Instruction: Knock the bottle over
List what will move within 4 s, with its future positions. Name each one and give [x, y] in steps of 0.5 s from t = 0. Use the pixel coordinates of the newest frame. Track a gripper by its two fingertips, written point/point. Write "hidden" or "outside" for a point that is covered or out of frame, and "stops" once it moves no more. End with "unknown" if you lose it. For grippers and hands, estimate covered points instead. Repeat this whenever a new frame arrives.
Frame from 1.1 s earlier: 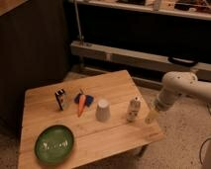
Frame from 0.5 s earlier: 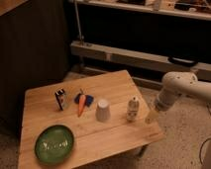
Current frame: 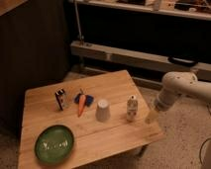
clear plastic bottle: [132, 108] [133, 108] [133, 108] [134, 108] [133, 109] [133, 109] [131, 110] [127, 109] [124, 109]
robot's right gripper: [146, 121]/[156, 106] [146, 121]/[156, 106] [146, 121]/[156, 106] [146, 119]/[155, 106] [151, 110]/[154, 105] [150, 107]/[151, 106] [145, 106]/[146, 105] [136, 105]/[137, 104] [128, 104]/[128, 103]

